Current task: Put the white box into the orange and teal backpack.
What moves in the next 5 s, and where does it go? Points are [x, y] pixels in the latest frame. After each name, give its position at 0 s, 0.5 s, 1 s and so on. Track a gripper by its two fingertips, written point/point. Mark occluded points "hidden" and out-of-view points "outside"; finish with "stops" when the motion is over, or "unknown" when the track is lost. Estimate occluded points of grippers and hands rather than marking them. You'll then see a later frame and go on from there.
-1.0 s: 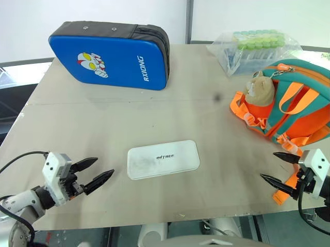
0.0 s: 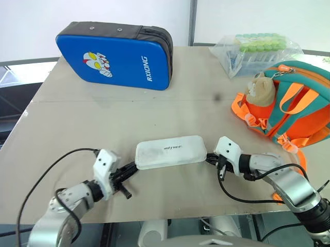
white box: [171, 152] [174, 148] [172, 153] [173, 150] [173, 142] [174, 135] [179, 105] [160, 65] [141, 65] [120, 68] [149, 96]
orange and teal backpack: [292, 104] [291, 104] [287, 102] [288, 103] [291, 104] [293, 105] [290, 100] [275, 99] [227, 103] [217, 104] [217, 104]
beige plush keychain: [260, 91] [259, 91] [255, 90] [256, 90] [259, 91] [262, 92] [258, 87] [237, 78] [196, 105] [193, 116] [190, 114]
left gripper: [140, 165]/[138, 163] [148, 161]/[143, 158] [137, 165]/[134, 165] [144, 158]/[141, 160] [151, 149]/[147, 151] [157, 139]/[154, 142] [163, 111]/[160, 114] [148, 75]/[146, 80] [127, 80]/[124, 85] [99, 86]/[96, 92] [132, 111]/[125, 104]
right gripper: [204, 159]/[206, 155] [217, 154]/[219, 151] [216, 148]/[217, 145] [209, 148]/[213, 142] [224, 147]/[235, 136] [239, 147]/[256, 129] [257, 112]/[261, 106] [229, 91]/[231, 89] [209, 110]/[211, 108] [210, 113]/[212, 110] [210, 114]/[212, 111]

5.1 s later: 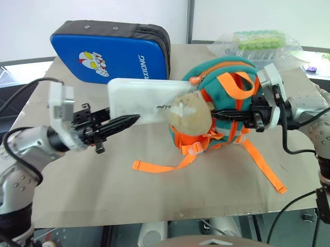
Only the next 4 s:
orange and teal backpack: [218, 103] [215, 103] [213, 102] [217, 100] [210, 97] [211, 87] [224, 79] [219, 88] [224, 97]
beige plush keychain: [190, 114] [185, 111] [181, 108] [186, 104] [175, 107] [151, 120] [164, 108] [160, 114] [170, 124]
left gripper: [140, 116]/[132, 107] [156, 112]/[151, 95] [173, 111]/[169, 92] [183, 107]/[175, 104] [177, 107]/[172, 107] [152, 120]/[149, 120] [167, 109]/[163, 108] [160, 117]/[155, 114] [157, 146]/[144, 131]
right gripper: [210, 114]/[212, 112] [208, 115]/[209, 112] [204, 111]/[206, 109] [204, 109]/[206, 107] [210, 100]/[212, 98] [233, 73]/[235, 71] [242, 58]/[244, 56] [230, 99]/[236, 93] [241, 144]/[255, 122]

